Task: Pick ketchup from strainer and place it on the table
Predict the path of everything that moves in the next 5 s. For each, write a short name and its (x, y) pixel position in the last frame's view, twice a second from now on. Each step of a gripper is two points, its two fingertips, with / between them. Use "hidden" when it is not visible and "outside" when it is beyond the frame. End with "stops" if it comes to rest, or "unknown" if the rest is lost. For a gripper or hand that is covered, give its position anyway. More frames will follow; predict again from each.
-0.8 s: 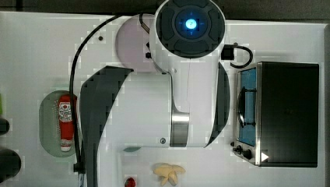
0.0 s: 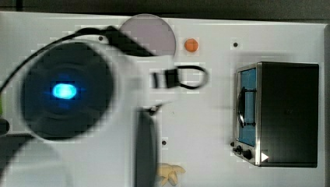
red ketchup bottle: hidden (68, 120) (68, 120) (68, 120) (68, 120) (68, 120) (66, 119) (44, 108) (68, 95) hidden hidden
gripper: (147, 98)/(115, 76) (71, 118)/(40, 113) (49, 129)/(19, 130) (63, 119)/(39, 121) (79, 119)/(57, 120) (75, 120)/(60, 119) (75, 121)/(60, 120) (51, 112)/(30, 109) (78, 95)/(58, 90) (160, 74)/(143, 65) (201, 81)/(186, 72)

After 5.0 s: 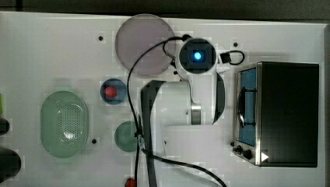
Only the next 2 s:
gripper: (201, 79)/(185, 71) (186, 107)/(171, 101) (181, 108)/(162, 102) (188, 105)/(167, 96) (194, 80)/(169, 63)

